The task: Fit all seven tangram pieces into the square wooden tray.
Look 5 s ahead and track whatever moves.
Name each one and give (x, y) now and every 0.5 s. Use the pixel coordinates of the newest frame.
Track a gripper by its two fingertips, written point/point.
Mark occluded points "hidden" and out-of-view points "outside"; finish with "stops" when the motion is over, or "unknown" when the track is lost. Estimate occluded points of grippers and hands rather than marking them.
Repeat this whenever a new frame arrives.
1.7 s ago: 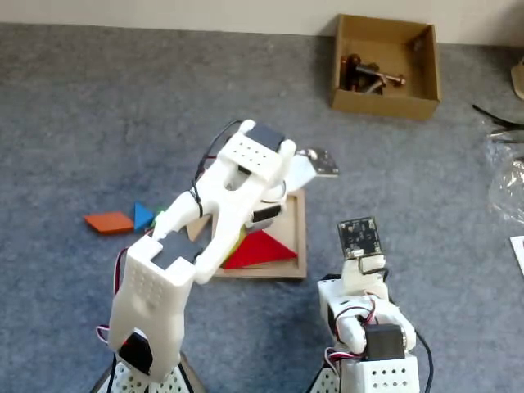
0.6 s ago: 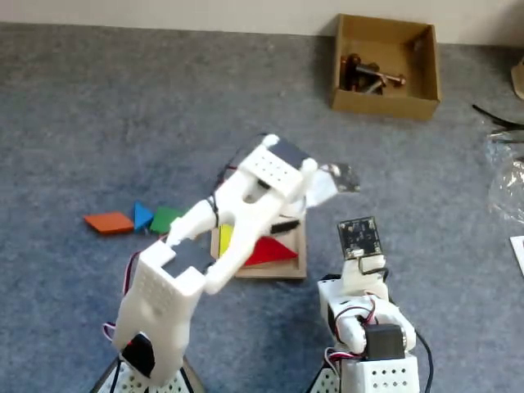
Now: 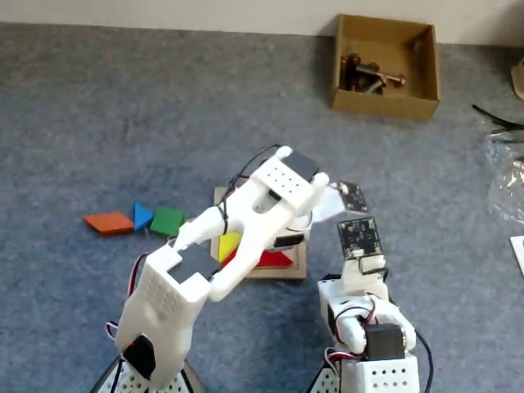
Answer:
left gripper: (273, 233)/(277, 245) (279, 239)/(282, 251) (279, 244)/(282, 255) (280, 231)/(283, 243) (257, 204)/(262, 217) (194, 176)/(204, 186) (132, 170)/(144, 177) (131, 195)/(142, 202) (110, 203)/(124, 205) (93, 211)/(107, 205) (96, 220)/(113, 201)

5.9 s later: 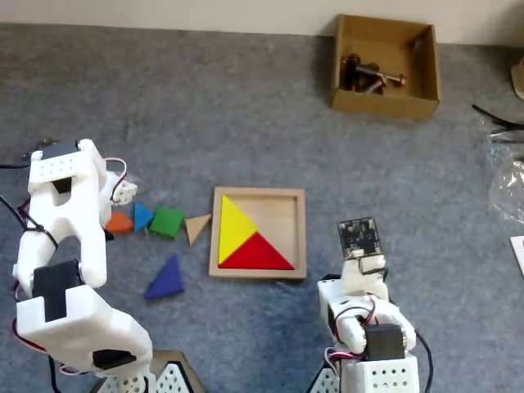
orange parallelogram: (109, 223) (108, 224) (108, 226) (105, 228) (100, 230) stops
left gripper: (109, 237)/(137, 194) (109, 236)/(129, 202) (109, 236)/(122, 210) (113, 231)/(122, 213) (124, 220)/(133, 210) (137, 210)/(147, 205) (71, 213)/(84, 208) (25, 249)/(37, 246) outside (7, 264)/(18, 261) (35, 248)/(48, 244)

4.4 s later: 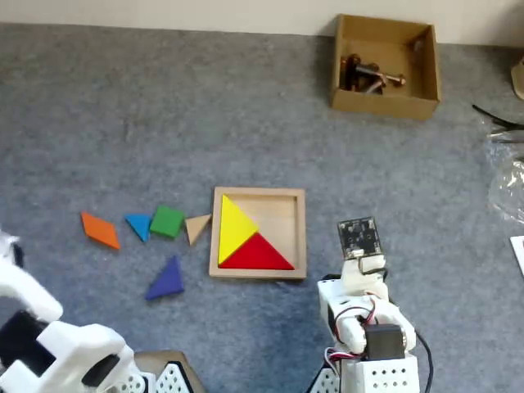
left gripper: (0, 269)/(10, 265) (37, 248)/(50, 244) (29, 249)/(43, 246) (13, 261)/(28, 257) (6, 267)/(24, 262) (33, 249)/(65, 243) (61, 232)/(105, 224) (75, 227)/(120, 206) (86, 234)/(126, 212) (82, 239)/(119, 213) (84, 241)/(118, 215)

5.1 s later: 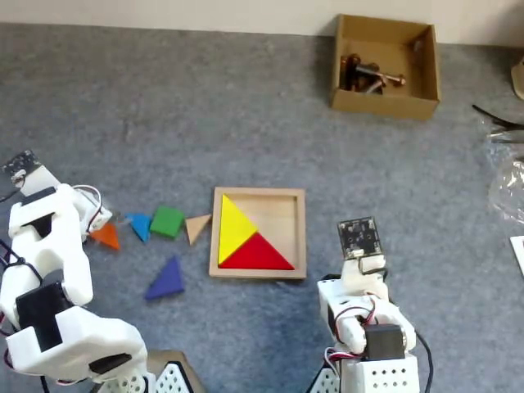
orange parallelogram: (100, 230) (99, 235) (90, 227) (89, 201) (131, 177) hidden (167, 169) (169, 169) hidden (199, 192) (216, 197)
left gripper: (85, 242)/(118, 216) (88, 240)/(109, 224) (80, 230)/(98, 216) (78, 201)/(100, 199) (124, 171)/(141, 183) (153, 158)/(168, 175) (161, 160)/(174, 177) (162, 161)/(177, 178) (170, 174)/(185, 190) (192, 183)/(206, 201) (212, 187)/(221, 207)

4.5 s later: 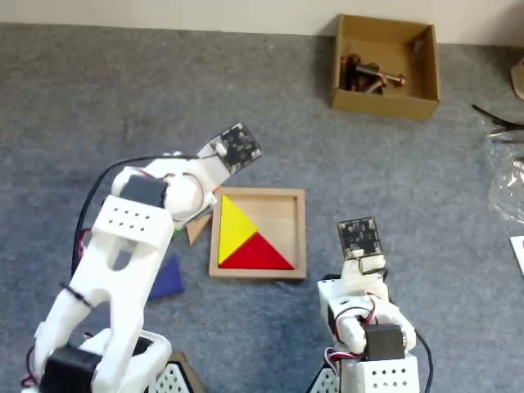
orange parallelogram: (199, 192) (216, 197) (234, 203) (250, 210) (254, 206) (259, 203) (260, 202) (258, 204) (256, 205) stops
left gripper: (192, 183)/(206, 201) (212, 187)/(221, 207) (231, 193)/(237, 214) (248, 200)/(253, 221) (251, 197)/(256, 218) (257, 194)/(261, 215) (258, 192)/(262, 213) (256, 194)/(260, 215) (255, 195)/(258, 216) (255, 197)/(257, 218) (257, 198)/(255, 219)

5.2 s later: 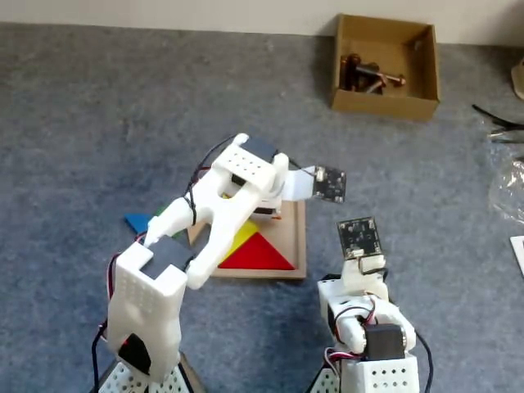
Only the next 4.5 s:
orange parallelogram: (256, 208) (256, 208) (250, 201) (250, 196) (250, 196) (250, 196) (250, 198) (250, 201) (249, 204) (251, 207)
left gripper: (257, 197)/(255, 219) (257, 197)/(255, 219) (251, 191)/(249, 212) (250, 186)/(249, 208) (250, 185)/(250, 207) (250, 185)/(250, 206) (250, 187)/(250, 208) (250, 190)/(250, 212) (249, 194)/(249, 215) (252, 196)/(249, 218)

